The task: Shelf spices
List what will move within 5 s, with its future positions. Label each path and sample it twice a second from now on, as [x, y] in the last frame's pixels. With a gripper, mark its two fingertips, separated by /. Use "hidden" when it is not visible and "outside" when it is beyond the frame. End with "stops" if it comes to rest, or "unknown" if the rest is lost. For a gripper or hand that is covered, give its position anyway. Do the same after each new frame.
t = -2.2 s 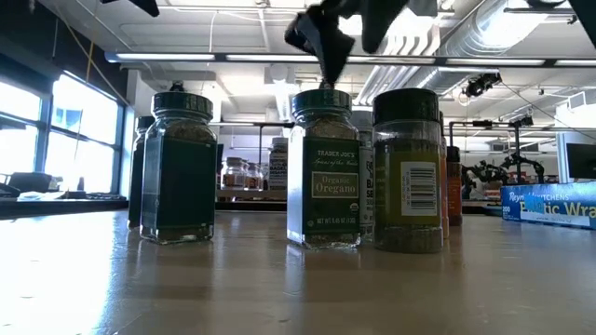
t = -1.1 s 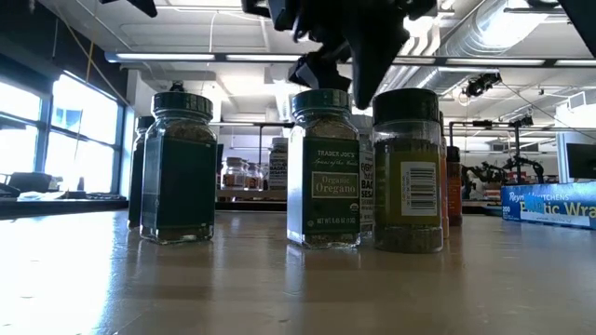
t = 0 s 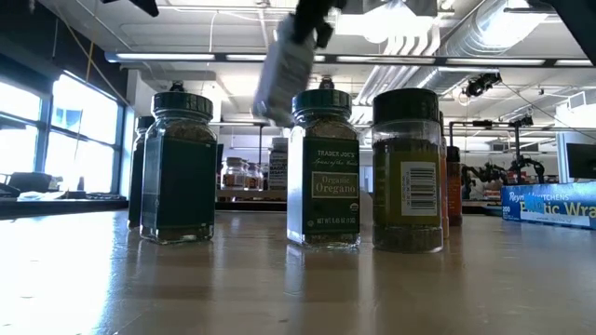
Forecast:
white-capped bagel seasoning jar: [284, 73] [278, 118] [278, 156] [278, 162] stops
robot's right gripper: [300, 44]/[297, 63] [280, 97]/[292, 105] [277, 140]/[292, 145] [269, 136]/[287, 141] [273, 91]/[286, 98] [300, 159]/[303, 159] [294, 159]/[297, 159] [283, 126]/[285, 127] [248, 143]/[251, 144] [268, 153]/[270, 154] [268, 136]/[270, 137]

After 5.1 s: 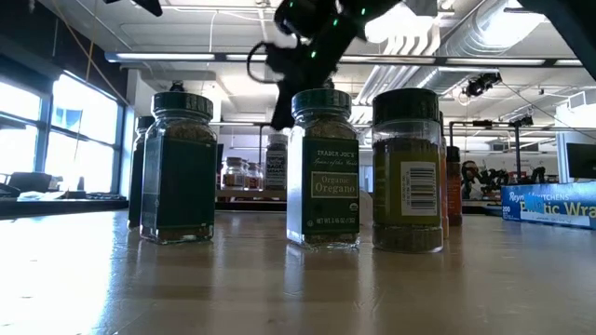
white-capped bagel seasoning jar: [363, 208] [363, 208] [363, 208] [365, 208] [368, 192] [369, 164] [333, 55] [301, 29] [289, 26] [270, 19] [247, 14]
black-capped red spice bottle: [446, 186] [446, 186] [446, 186] [451, 186] [458, 186] [463, 186] stops
robot's left gripper: [160, 16]/[160, 16] [160, 16]/[160, 16] [160, 15]/[160, 15] [160, 15]/[160, 15] [160, 15]/[160, 15] [161, 15]/[161, 15] outside [280, 26]/[263, 16] [301, 20]/[279, 20] [307, 52]/[291, 52] [264, 37]/[253, 22]
robot's right gripper: [273, 126]/[275, 128] [353, 131]/[355, 133] [336, 169]/[359, 179] [348, 198]/[377, 206] [343, 213]/[369, 219] [367, 154]/[389, 168] outside/[348, 26] outside/[316, 22] outside/[317, 21] outside/[316, 17] outside/[311, 23]

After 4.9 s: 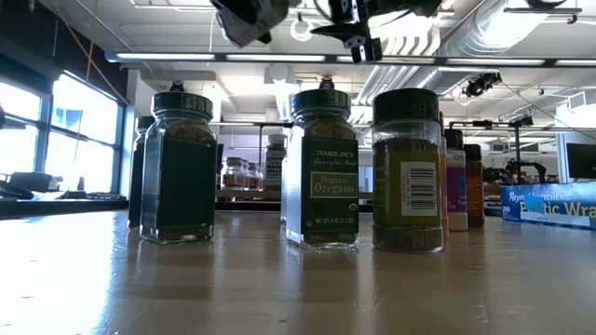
white-capped bagel seasoning jar: [253, 14] [226, 14] hidden [212, 1] [228, 3] [262, 47] [275, 130] [278, 154] [278, 158] stops
robot's left gripper: [269, 42]/[256, 28] [242, 6]/outside outside outside outside [203, 12]/outside [191, 10]/outside stops
robot's right gripper: outside/[311, 27] outside outside outside outside [265, 29]/[271, 46] [269, 109]/[276, 118] [266, 130]/[273, 137] [266, 135]/[273, 139] [267, 136]/[272, 137] [263, 135]/[268, 135]

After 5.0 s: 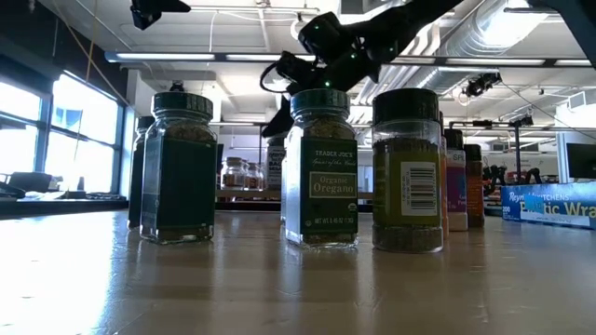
black-capped jar with olive label: [408, 171] [408, 171] [408, 171] [408, 171] [408, 171] [408, 171] [408, 171] [406, 170] [382, 158] stops
pink salt bottle with purple label: [448, 181] [448, 181] [448, 181] [448, 181] [448, 181] [448, 181] [448, 181] [449, 182] [459, 207] [457, 210] [454, 210]
robot's right gripper: [262, 133]/[267, 134] [257, 99]/[263, 100] [296, 136]/[296, 139] [283, 144]/[285, 145] [278, 139]/[280, 140] [289, 62]/[290, 64] [424, 36]/[413, 58] [444, 131]/[435, 145] [422, 144]/[418, 156] [389, 24]/[371, 70] [381, 73]/[351, 108]

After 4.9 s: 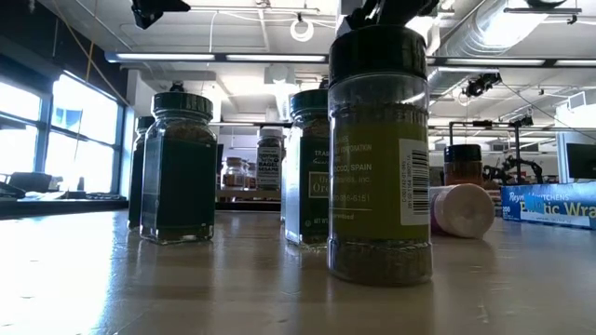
black-capped red spice bottle: [464, 186] [464, 186] [464, 186] [464, 186] [464, 186] [464, 186] [464, 186] [464, 186] [464, 186] [464, 186] [438, 161]
robot's left gripper: [191, 10]/outside [191, 10]/outside [191, 10]/outside [193, 14]/outside [200, 16]/outside stops
robot's right gripper: [384, 42]/[352, 87] [397, 114]/[369, 141] [391, 91]/[383, 113] [322, 72]/[332, 81] [313, 137]/[322, 142] [308, 147]/[320, 152] [305, 132]/[318, 140] [369, 56]/[374, 65] [468, 108]/[458, 125] [464, 152]/[451, 163] [438, 137]/[433, 148]

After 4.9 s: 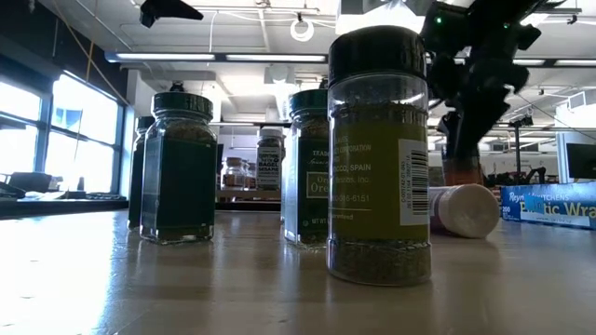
pink salt bottle with purple label: [456, 210] [453, 210] [457, 210] [460, 210] [460, 210] [460, 210] [455, 210] [457, 210] [457, 210] [418, 159] [311, 43]
black-capped red spice bottle: [463, 181] [341, 78] hidden hidden hidden hidden hidden hidden hidden hidden hidden
robot's left gripper: [204, 18]/outside [204, 18]/outside [204, 18]/outside [204, 18]/outside [204, 18]/outside [204, 18]/outside [203, 20]/outside [184, 37]/[190, 14] [180, 34]/[184, 11] [182, 33]/[186, 10] [219, 25]/outside
robot's right gripper: [456, 158]/[448, 167] [331, 61]/[337, 73] [298, 136]/[305, 140] [300, 144]/[309, 147] [301, 96]/[309, 104] [393, 31]/[395, 60] [414, 113]/[433, 136] [402, 185]/[447, 195] [401, 217]/[442, 222] [371, 168]/[398, 177] outside/[291, 14]

